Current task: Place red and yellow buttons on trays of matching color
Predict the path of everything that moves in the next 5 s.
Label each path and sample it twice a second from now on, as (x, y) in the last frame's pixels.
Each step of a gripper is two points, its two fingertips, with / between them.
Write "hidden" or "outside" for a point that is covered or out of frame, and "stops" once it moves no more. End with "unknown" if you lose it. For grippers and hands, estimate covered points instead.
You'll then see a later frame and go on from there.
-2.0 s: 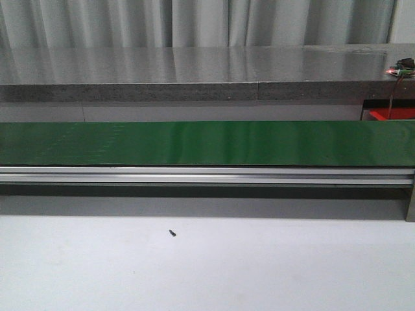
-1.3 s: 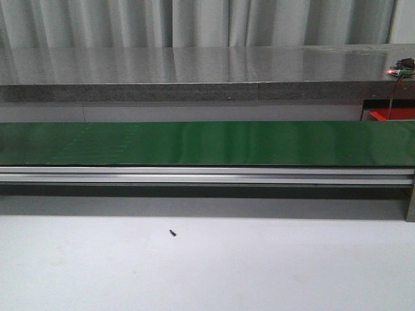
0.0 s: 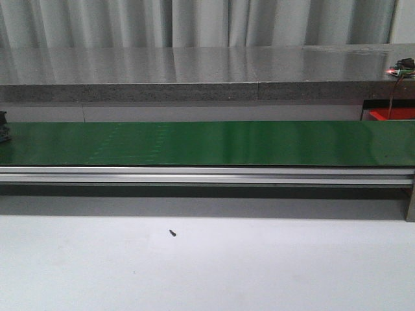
red mushroom push button: (1, 121) (4, 116) (12, 115) (23, 115) (35, 115) (46, 115) (57, 115) (69, 115) (80, 115) (92, 115) (103, 115)

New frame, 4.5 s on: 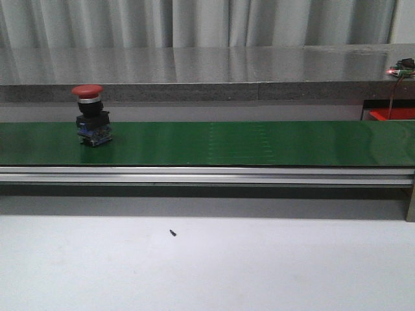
red mushroom push button: (92, 115) (103, 115) (115, 115) (126, 115) (139, 115) (151, 115) (163, 115) (174, 115) (185, 115) (197, 115) (205, 116)
red push button with yellow tab: hidden hidden hidden (2, 114) (7, 111) (15, 111) (25, 111) (35, 111) (45, 110) (56, 110) (67, 110)
robot's right gripper: outside outside outside outside outside outside (371, 19)/(413, 25) (270, 24)/(306, 23) (214, 73)/(245, 68) (190, 105)/(220, 96) (192, 116)/(215, 109)

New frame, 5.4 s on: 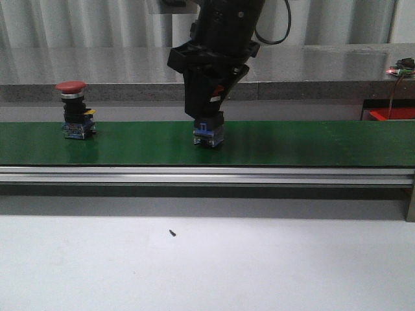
red mushroom push button: (209, 116) (317, 68) (383, 39) hidden hidden hidden hidden hidden hidden hidden hidden
red push button with yellow tab: (75, 110) (87, 110) (100, 110) (112, 110) (125, 110) (136, 110) (145, 110) (155, 110) (165, 110) (176, 110) (186, 110)
robot's right gripper: (198, 113)/(214, 108) (298, 44)/(315, 42) (413, 35)/outside outside outside outside outside outside outside outside (251, 2)/(291, 3)

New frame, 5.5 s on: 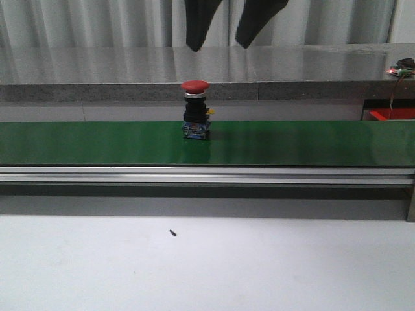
red push button with yellow tab: (196, 110) (208, 110) (216, 107) hidden hidden hidden hidden hidden hidden hidden hidden
robot's right gripper: (201, 47)/(240, 46) (191, 102)/(227, 98) (199, 109)/(219, 107) (236, 59)/(257, 58) (352, 34)/(375, 34) outside outside outside outside outside outside

